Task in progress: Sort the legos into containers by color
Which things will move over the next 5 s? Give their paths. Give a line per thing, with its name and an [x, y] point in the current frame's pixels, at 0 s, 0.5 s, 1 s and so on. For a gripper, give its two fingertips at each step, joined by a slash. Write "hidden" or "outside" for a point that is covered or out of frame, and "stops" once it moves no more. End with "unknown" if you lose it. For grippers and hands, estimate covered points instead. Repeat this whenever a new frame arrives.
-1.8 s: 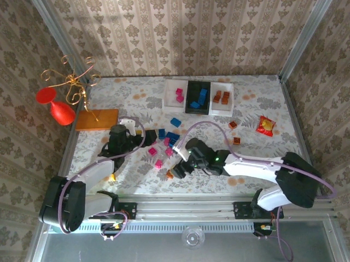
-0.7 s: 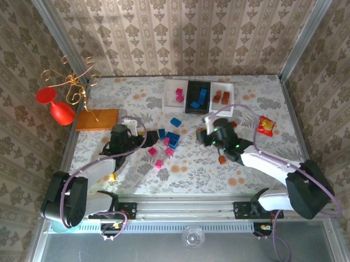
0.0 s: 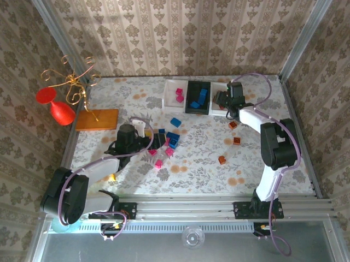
orange lego brick: [232, 125] hidden hidden hidden hidden hidden [220, 106] stops
robot's left gripper: [153, 134]/[165, 135] [174, 138]/[184, 144] [175, 139]/[185, 146] [174, 137]/[185, 144] [174, 136]/[184, 143] [172, 134]/[183, 142] [172, 133]/[183, 141] [159, 131]/[172, 136] [150, 130]/[163, 132] [148, 139]/[160, 140] [150, 139]/[158, 140]
robot's right gripper: [219, 96]/[230, 99] [223, 125]/[239, 129] [225, 125]/[238, 129] [229, 122]/[238, 126] [229, 122]/[236, 125] [219, 107]/[225, 109] [216, 98]/[226, 102] [195, 124]/[210, 121] [189, 139]/[203, 131] stops

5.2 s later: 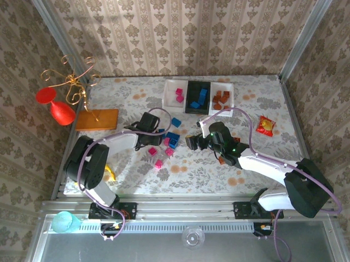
pink lego brick: [153, 151] [153, 151] [153, 151] [153, 151] hidden hidden hidden hidden [170, 99] [171, 101] [171, 103]
robot's left gripper: [151, 137]/[158, 138] [164, 102]/[171, 103] [163, 88]/[174, 89] [149, 116]/[161, 118] [146, 147]/[158, 150] [149, 151]/[156, 152] [154, 135]/[160, 136] [166, 90]/[174, 91] [155, 92]/[168, 93] [161, 93]/[171, 92] [164, 111]/[173, 110]
robot's right gripper: [188, 137]/[202, 129] [194, 133]/[212, 127] stops

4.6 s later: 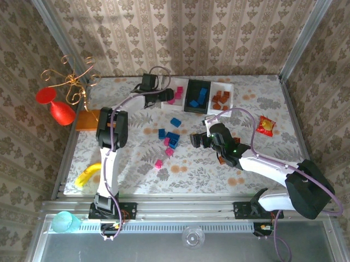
pink lego brick: [171, 101] [171, 103] [172, 105] [172, 106] [172, 106] [172, 107] hidden hidden [175, 108] stops
pink lego brick: [159, 164] hidden hidden hidden hidden hidden hidden hidden [172, 103] stops
robot's left gripper: [163, 96]/[172, 95] [161, 112]/[171, 112] [152, 146]/[166, 150] [155, 163]/[164, 167] [158, 157]/[162, 158] [171, 101]/[175, 102] [168, 97]/[179, 100] [157, 124]/[171, 128] [173, 137]/[182, 143] stops
robot's right gripper: [194, 134]/[212, 127] [194, 134]/[212, 128] [194, 136]/[212, 129] [183, 145]/[196, 133] [181, 147]/[193, 135] [189, 137]/[206, 128] [193, 134]/[211, 126] [198, 129]/[217, 125] [214, 156]/[231, 155] [214, 160]/[220, 159] [219, 114]/[223, 115]

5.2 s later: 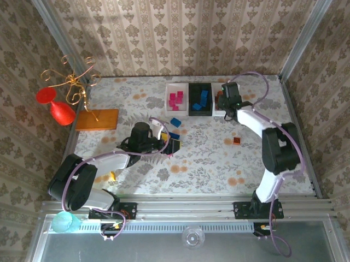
orange lego brick: [236, 141] [236, 141] [236, 141] hidden hidden hidden [221, 101] stops
robot's left gripper: [170, 137]/[181, 142] [170, 136]/[181, 142] [170, 136]/[181, 142] [170, 136]/[181, 142] [170, 136]/[181, 142] [167, 134]/[179, 140] [159, 135]/[173, 139] [162, 149]/[173, 154] [168, 150]/[174, 153] [170, 145]/[175, 148] [184, 108]/[189, 110]
robot's right gripper: [222, 100]/[227, 101] [224, 101]/[235, 103] [230, 129]/[246, 134] [229, 138]/[238, 140] [222, 121]/[227, 122] [218, 92]/[227, 95] [214, 115]/[230, 116] [214, 129]/[230, 128] [212, 129]/[228, 128] [212, 130]/[227, 129] [214, 129]/[230, 128]

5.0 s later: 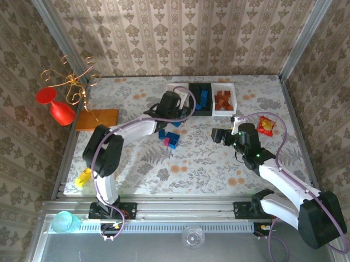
blue lego brick: [173, 144] [173, 144] [173, 144] hidden hidden hidden hidden hidden hidden [196, 95] [196, 95]
robot's left gripper: [184, 108]/[189, 110] [187, 96]/[192, 98] [173, 91]/[182, 93] [165, 125]/[176, 129] [170, 137]/[179, 142] [173, 140]/[179, 145] [174, 143]/[180, 147] [184, 123]/[189, 126] [194, 93]/[199, 95] [184, 92]/[195, 97] [154, 122]/[167, 126]
robot's right gripper: [214, 129]/[230, 128] [215, 128]/[232, 128] [215, 129]/[232, 129] [215, 130]/[231, 130] [215, 130]/[231, 130] [215, 130]/[231, 130] [215, 130]/[231, 130] [215, 130]/[231, 130] [215, 129]/[231, 129] [215, 129]/[231, 129] [205, 135]/[220, 133]

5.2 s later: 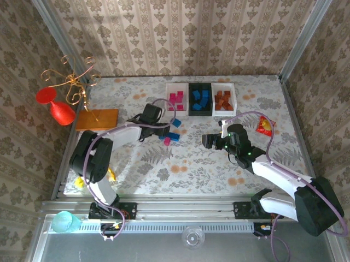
blue lego brick: [161, 134] [161, 134] hidden hidden hidden [204, 99] stops
robot's left gripper: [154, 125]/[166, 128] [155, 127]/[165, 129] [155, 132]/[162, 134] [170, 116]/[176, 118] [196, 95]/[201, 97] [187, 99]/[198, 103] [162, 133]/[174, 138] [165, 142]/[172, 144] [166, 140]/[170, 141] [167, 119]/[171, 120] [172, 97]/[177, 98]
robot's right gripper: [204, 136]/[220, 133] [204, 134]/[220, 131] [204, 134]/[220, 132] [205, 134]/[221, 132] [209, 129]/[227, 127] [210, 129]/[227, 127] [209, 130]/[227, 128] [209, 131]/[226, 129] [197, 139]/[212, 134] [195, 138]/[210, 132] [201, 132]/[219, 126]

